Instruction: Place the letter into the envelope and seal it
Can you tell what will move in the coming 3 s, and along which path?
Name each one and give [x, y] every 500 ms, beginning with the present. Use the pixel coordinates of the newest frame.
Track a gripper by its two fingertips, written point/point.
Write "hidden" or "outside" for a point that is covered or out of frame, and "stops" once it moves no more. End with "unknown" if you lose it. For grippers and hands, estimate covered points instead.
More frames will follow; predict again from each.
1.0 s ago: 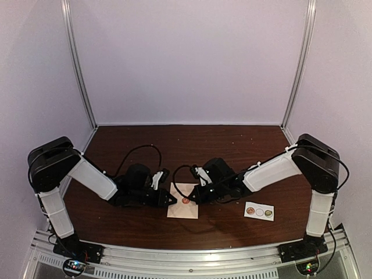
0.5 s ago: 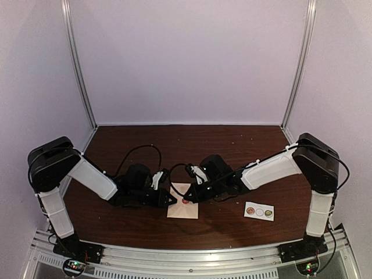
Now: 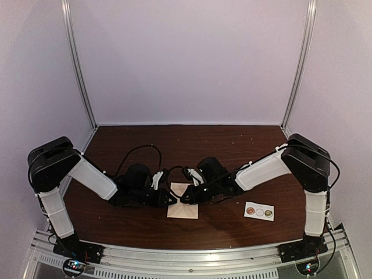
robot's left gripper: [175, 202]/[176, 202] [175, 202]/[176, 202] [175, 201]/[176, 201] [165, 188]/[170, 189] [159, 152]/[172, 153] [82, 145]/[96, 141] [74, 155]/[91, 152]
robot's right gripper: [181, 201]/[181, 201] [186, 199]/[186, 199] [189, 200]/[189, 200] [199, 198]/[201, 198] [203, 159]/[219, 158] [274, 133]/[290, 138] [290, 143]/[307, 149]

